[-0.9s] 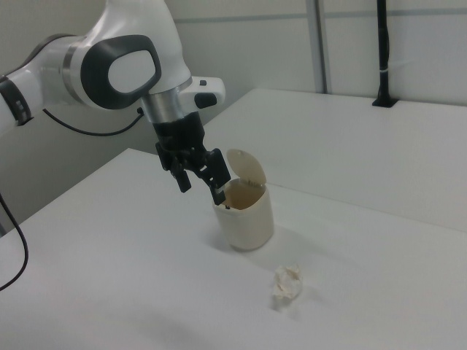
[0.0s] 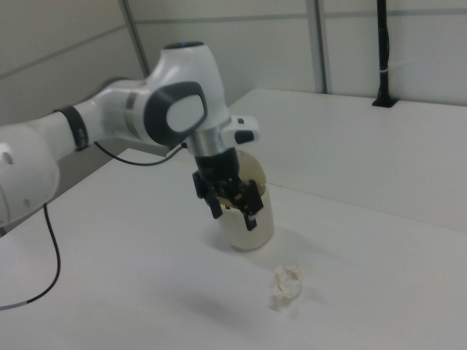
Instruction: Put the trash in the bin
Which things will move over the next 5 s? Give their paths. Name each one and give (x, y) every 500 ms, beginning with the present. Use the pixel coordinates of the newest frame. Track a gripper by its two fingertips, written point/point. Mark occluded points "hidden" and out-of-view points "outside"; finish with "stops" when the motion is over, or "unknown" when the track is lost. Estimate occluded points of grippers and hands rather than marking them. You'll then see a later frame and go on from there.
crumpled white paper: (287, 284) (288, 283) (288, 282) (291, 277) (282, 248) (264, 215) hidden hidden hidden hidden hidden
gripper: (252, 227)/(221, 217) (283, 266)/(253, 257) (293, 275)/(272, 270) (290, 277)/(283, 275) (284, 244)/(283, 244) (243, 196)/(242, 196) (233, 181)/(226, 180) (243, 189)/(220, 185) (231, 209)/(200, 201) (216, 205)/(184, 197) (222, 208)/(190, 199)

